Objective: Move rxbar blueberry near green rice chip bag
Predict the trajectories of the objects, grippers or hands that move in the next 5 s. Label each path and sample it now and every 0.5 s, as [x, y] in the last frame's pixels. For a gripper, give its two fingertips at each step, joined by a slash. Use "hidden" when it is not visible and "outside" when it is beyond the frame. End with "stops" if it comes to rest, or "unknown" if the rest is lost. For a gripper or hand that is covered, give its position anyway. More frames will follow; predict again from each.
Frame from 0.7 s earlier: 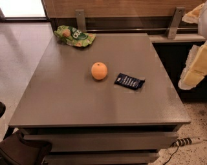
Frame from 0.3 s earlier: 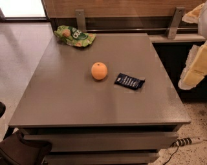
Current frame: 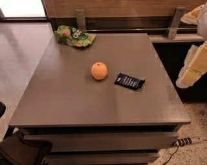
dark blue RXBAR snack bar: [130, 82] [130, 82] [130, 82] [130, 82] [130, 82] [130, 82] [130, 82] [130, 82] [130, 82] [128, 85] [130, 84]
white gripper with yellow fingers: [179, 85]/[181, 20] [174, 89]/[182, 33] [166, 90]/[176, 41] [157, 90]/[169, 47] [150, 91]/[162, 50] [141, 96]/[153, 58] [134, 100]/[145, 65] [129, 101]/[138, 71] [127, 97]/[134, 74] [126, 93]/[130, 79] [128, 89]/[131, 77]

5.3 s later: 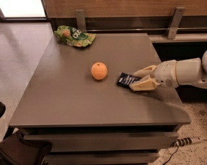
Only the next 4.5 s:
dark blue RXBAR snack bar: [131, 82] [139, 66] [141, 44] [137, 27] [125, 24] [112, 20] [104, 24] [101, 28] [100, 29] [106, 41]
white gripper with yellow fingers: [130, 86]/[133, 75] [138, 70]/[141, 59] [140, 49]/[145, 37] [135, 31]/[141, 20] [123, 27]/[128, 18] [111, 23]/[116, 16] [103, 26]/[108, 20] [99, 31]/[105, 24] [99, 32]/[104, 25] [98, 32]/[107, 23]

